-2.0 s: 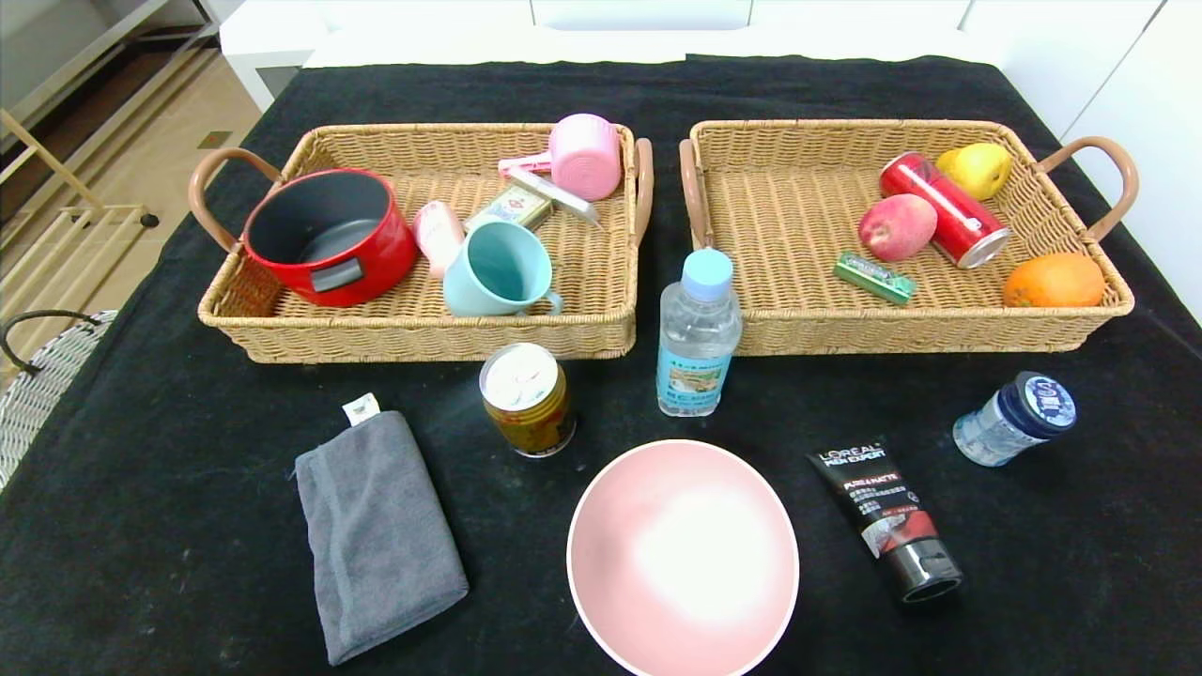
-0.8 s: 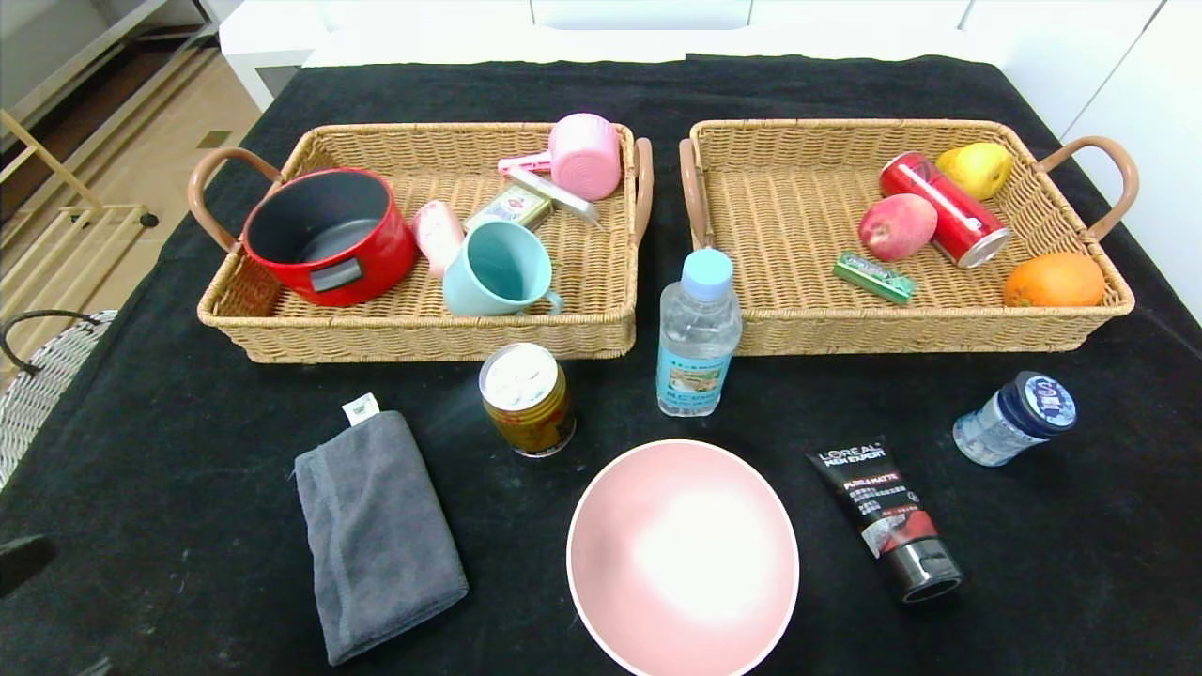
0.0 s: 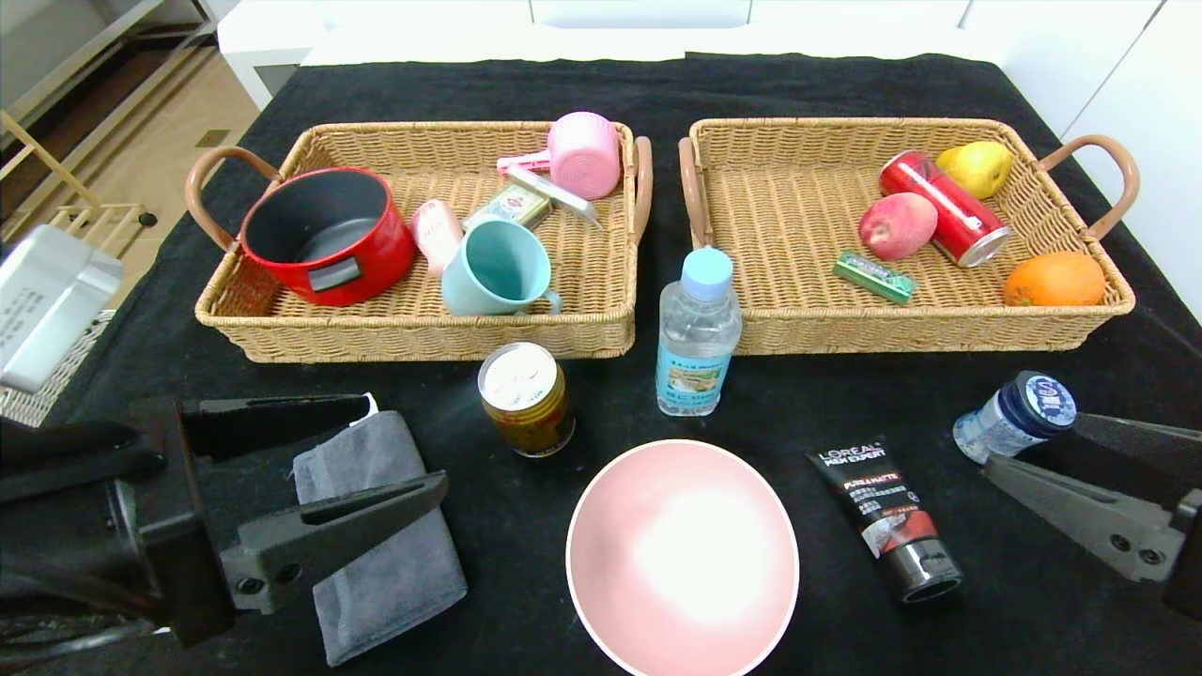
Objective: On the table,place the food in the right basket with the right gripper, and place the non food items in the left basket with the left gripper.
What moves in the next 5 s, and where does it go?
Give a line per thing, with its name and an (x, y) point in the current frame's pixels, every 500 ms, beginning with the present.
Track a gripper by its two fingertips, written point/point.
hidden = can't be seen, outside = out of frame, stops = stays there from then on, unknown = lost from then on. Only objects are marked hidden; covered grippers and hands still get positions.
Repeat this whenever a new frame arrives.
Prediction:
small jar with dark blue lid: (1014, 419) (1014, 419) (1014, 419) (1014, 419) (1014, 419) (1014, 419) (1014, 419) (1014, 419) (1020, 415) (1026, 411) (1037, 375)
robot's left gripper: (355, 405)/(423, 485) (378, 411)/(448, 485) (365, 403)/(434, 480) (364, 406)/(433, 484) stops
robot's right gripper: (1006, 464)/(1091, 424) (971, 449)/(1064, 416) (1019, 390)/(1148, 381) (1010, 380)/(1147, 395) (971, 387)/(1090, 410) (960, 399)/(1072, 424) (947, 400)/(1056, 424) (960, 409)/(1035, 426) (968, 417)/(1026, 430) (969, 419)/(1027, 431) (999, 380)/(1061, 392)

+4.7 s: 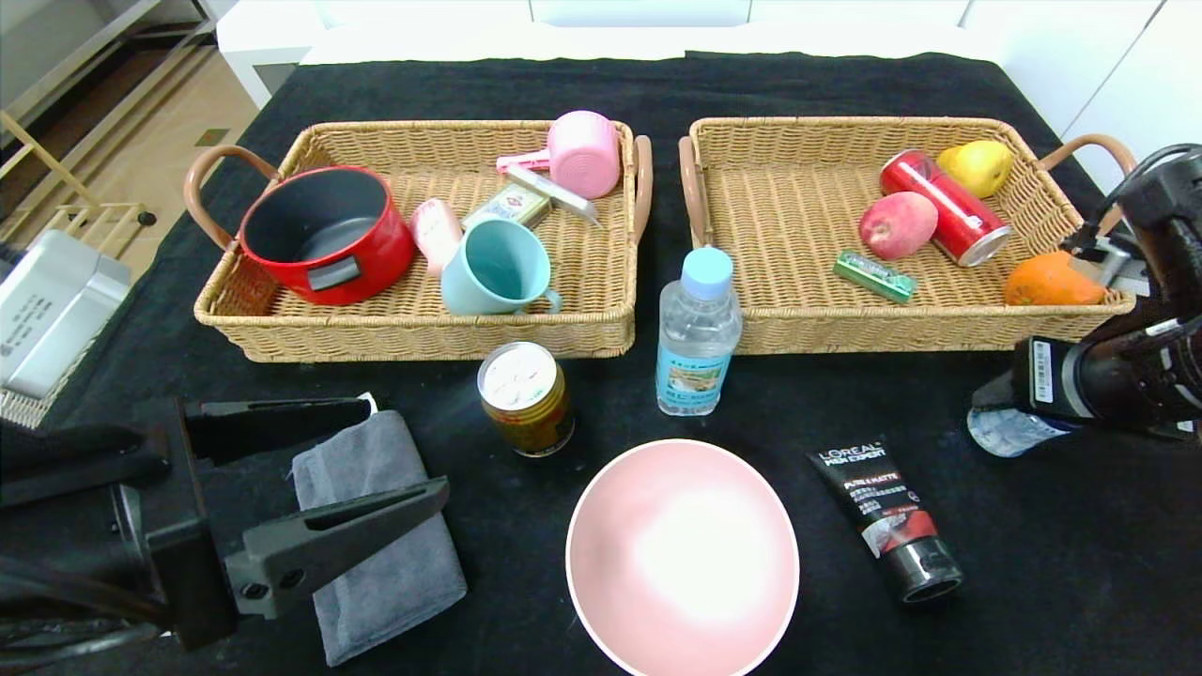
small jar with dark blue lid: (1029, 409) (1043, 345) (998, 261) (900, 206) (842, 211) (827, 241) (830, 256) stops
robot's right gripper: (982, 405)/(1041, 417) (1010, 352)/(1073, 360) (972, 243)/(1032, 251) (852, 201)/(903, 208) (803, 203)/(849, 211) (790, 208)/(850, 218) (797, 209)/(877, 220) (830, 291)/(920, 286) (784, 337)/(873, 307) (720, 376)/(825, 330) (662, 373)/(784, 330)

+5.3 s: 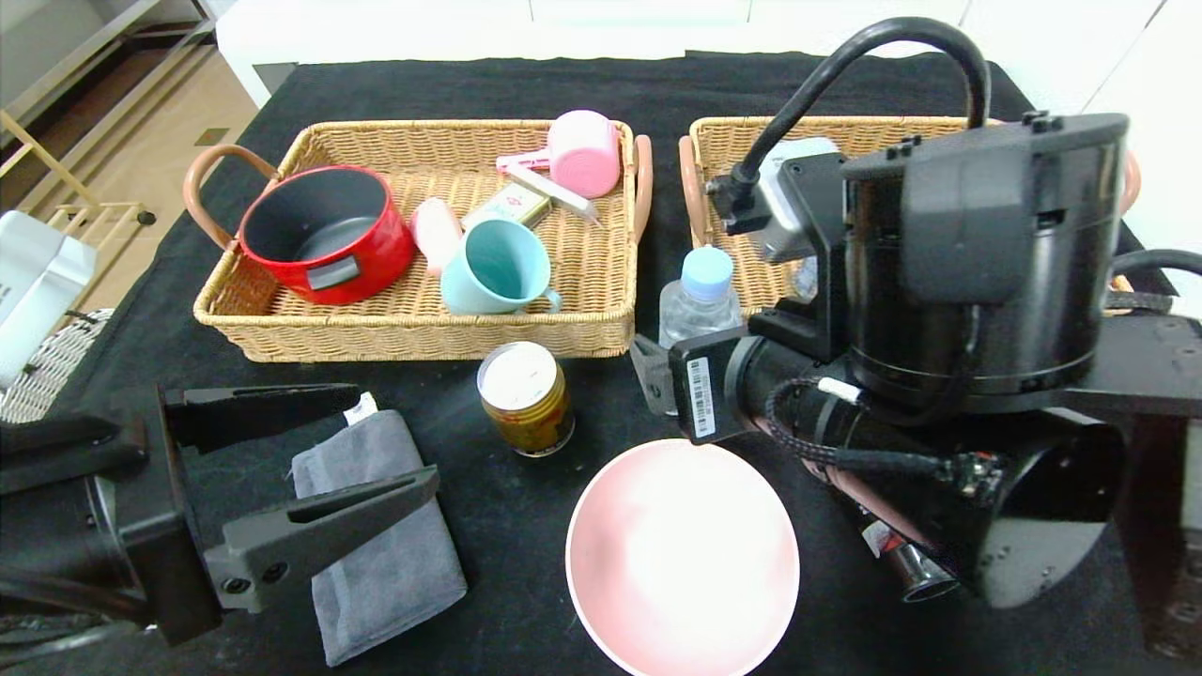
clear water bottle: (697, 336) (697, 336) (697, 336) (698, 336) (700, 335) (702, 334) (714, 313) (758, 255) (796, 180) (799, 156) (789, 161)
robot's right gripper: (642, 342)/(769, 314) (635, 335)/(759, 313) (644, 311)/(762, 299) (644, 304)/(759, 294) (663, 308)/(734, 301) (663, 309)/(734, 302) (670, 287)/(744, 282) (709, 224)/(791, 223) (753, 134)/(837, 138) (766, 112)/(840, 119) (756, 129)/(823, 134)

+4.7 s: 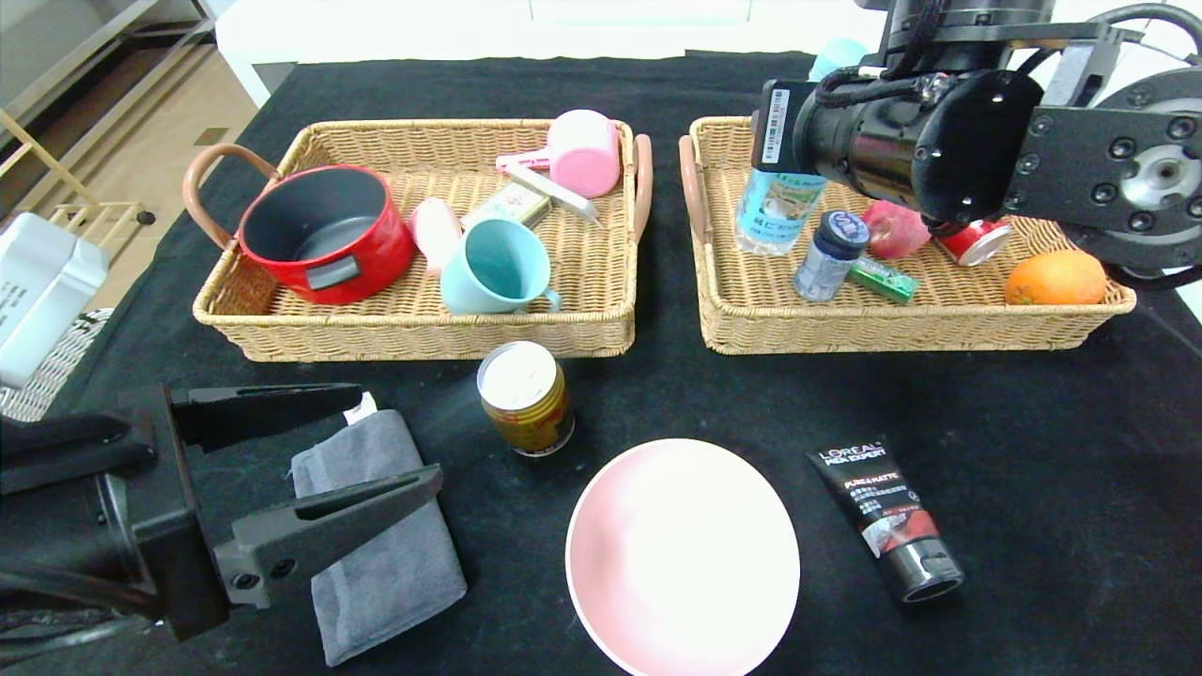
clear water bottle: (796, 154) (783, 168) (778, 180) (767, 197) (761, 207) stops
robot's left gripper: (355, 397)/(424, 479) (353, 395)/(423, 478) (353, 395)/(423, 478) (353, 395)/(423, 478) (352, 395)/(422, 479) (332, 387)/(406, 474) (326, 403)/(401, 492) (287, 371)/(375, 452) (273, 366)/(364, 442) (270, 437)/(392, 446) (259, 529)/(391, 506)
robot's right gripper: (762, 120)/(832, 126) (752, 136)/(817, 141) (747, 148)/(813, 153) (735, 147)/(825, 152) (740, 166)/(850, 168) (762, 276)/(867, 251) (832, 473)/(896, 383) (868, 548)/(918, 439) (902, 547)/(950, 437) (955, 514)/(1000, 404) (965, 515)/(1008, 401)

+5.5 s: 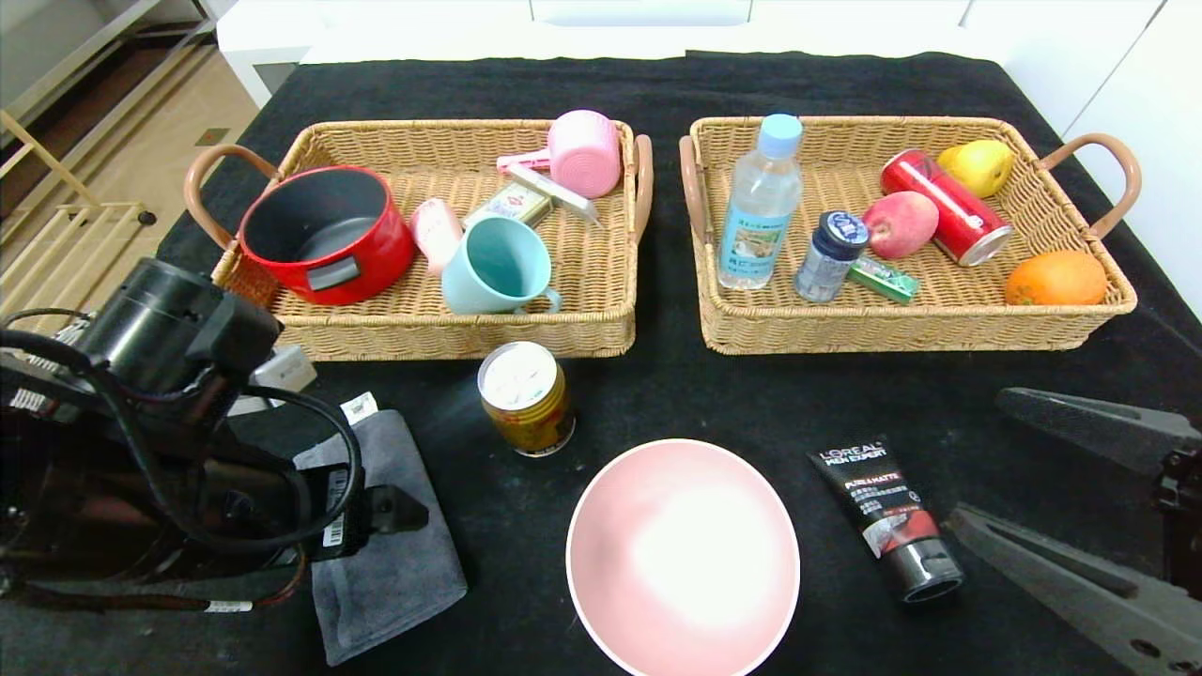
gray towel: (378, 533) (376, 533) (371, 531) (368, 530) (365, 522) (358, 463) (350, 351) (341, 240) (342, 171) (355, 181) (393, 224)
robot's left gripper: (292, 543)/(414, 519) (299, 558)/(419, 535) (341, 558)/(390, 549) (364, 556)/(371, 554) (363, 558)/(371, 557) (343, 492)/(351, 490) (301, 381)/(308, 379) (313, 235)/(321, 233) (343, 189)/(350, 188) (343, 177)/(357, 175) (321, 188)/(388, 177)
robot's right gripper: (962, 511)/(1007, 400) (963, 506)/(1009, 398) (962, 500)/(1010, 395) (962, 498)/(1010, 395) (957, 498)/(1007, 396) (958, 496)/(1008, 395) (958, 496)/(1008, 395) (961, 486)/(1011, 389) stops

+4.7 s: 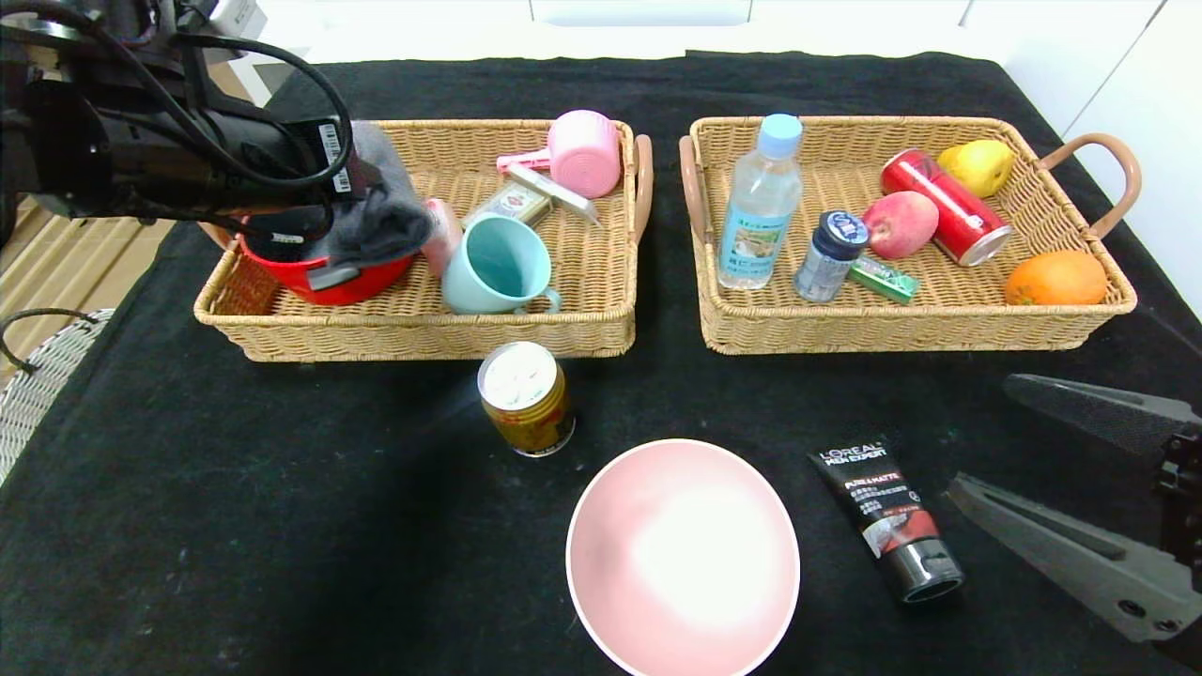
gray towel: (361, 192) (406, 237) stops
robot's left gripper: (334, 183)/(371, 177) (316, 189)/(392, 177) (313, 250)/(411, 235) (357, 331)/(471, 315) (408, 444)/(529, 459) (450, 496)/(578, 537) (493, 526)/(620, 565) (532, 523)/(653, 558) (536, 532)/(654, 570) (567, 543)/(622, 561) (588, 548)/(598, 552)

